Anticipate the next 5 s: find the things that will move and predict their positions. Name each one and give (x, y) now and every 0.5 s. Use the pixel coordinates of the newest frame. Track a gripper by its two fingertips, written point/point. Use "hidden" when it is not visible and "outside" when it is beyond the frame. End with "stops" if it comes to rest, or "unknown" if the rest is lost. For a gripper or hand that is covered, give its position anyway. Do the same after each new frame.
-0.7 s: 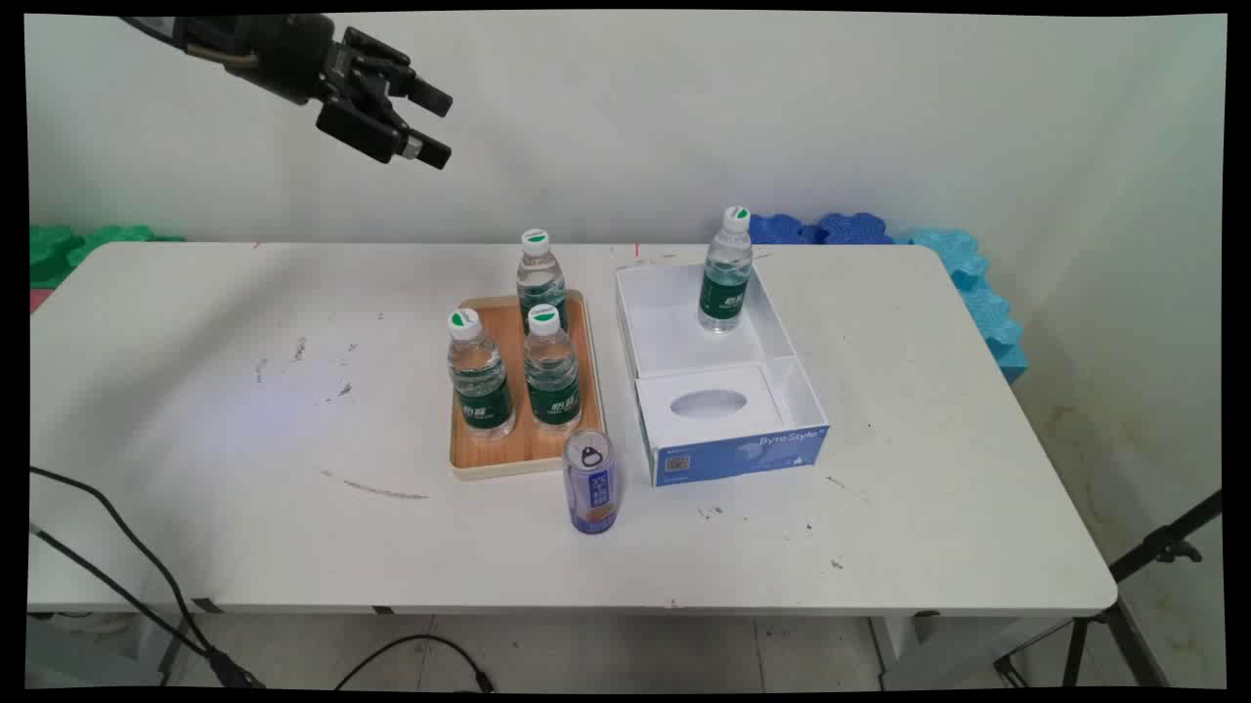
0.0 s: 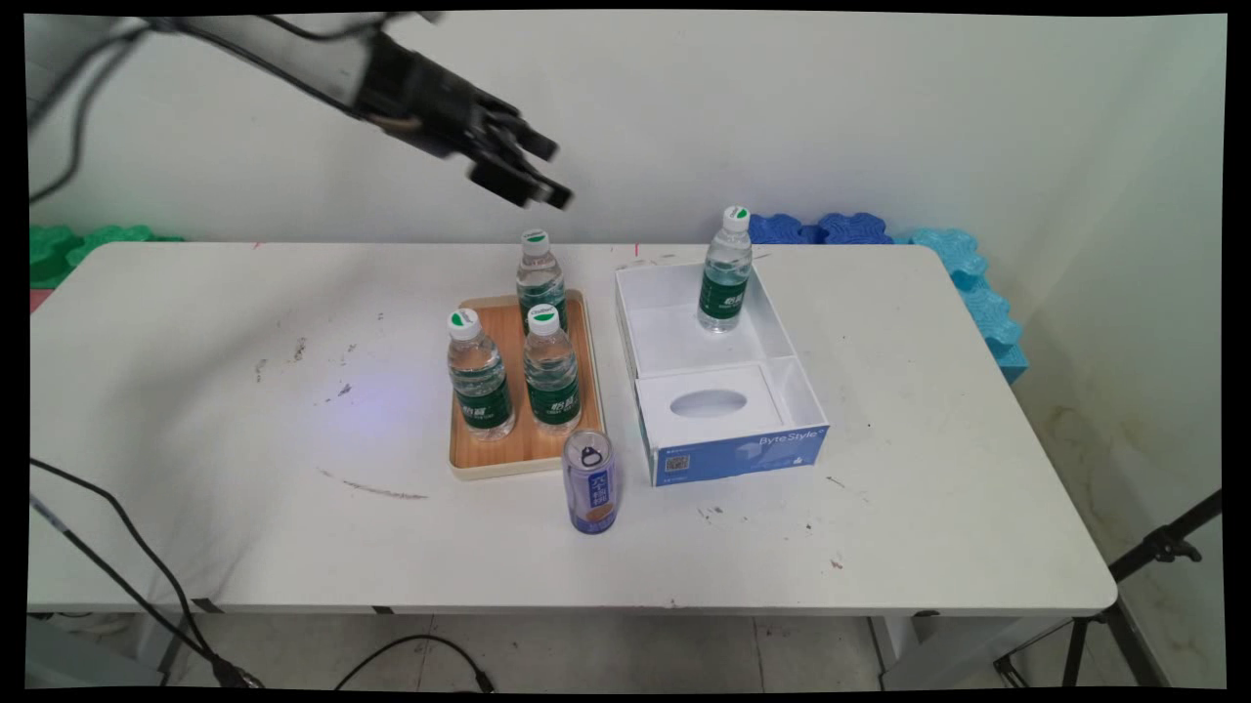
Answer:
water bottle with green label: (725, 271) (725, 271) (725, 271) (725, 271) (725, 271) (728, 268) (725, 253) (700, 214) (630, 154) (543, 126) (463, 167)
black robot gripper: (567, 199)/(553, 150) (619, 220)/(603, 173) (671, 242)/(653, 196) (721, 262)/(701, 218) (737, 272)/(716, 230) (746, 274)/(729, 239) (745, 257)/(730, 229) (719, 216)/(705, 186) (648, 156)/(637, 126) (556, 127)/(549, 96) (473, 168)/(472, 134)

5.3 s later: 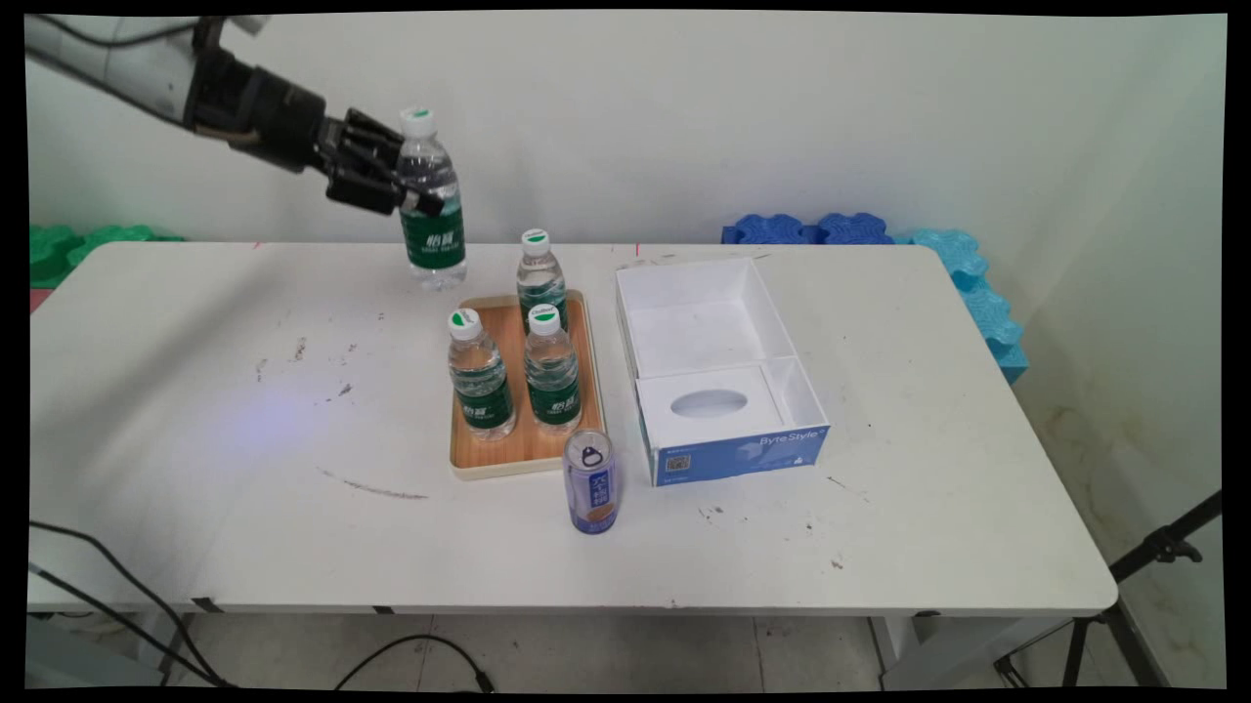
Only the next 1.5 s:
water bottle with green label: (430, 203) (450, 254) (475, 285) (475, 302)
black robot gripper: (440, 207)/(440, 172) (460, 260)/(458, 225) (485, 293)/(481, 258) (476, 320)/(475, 263)

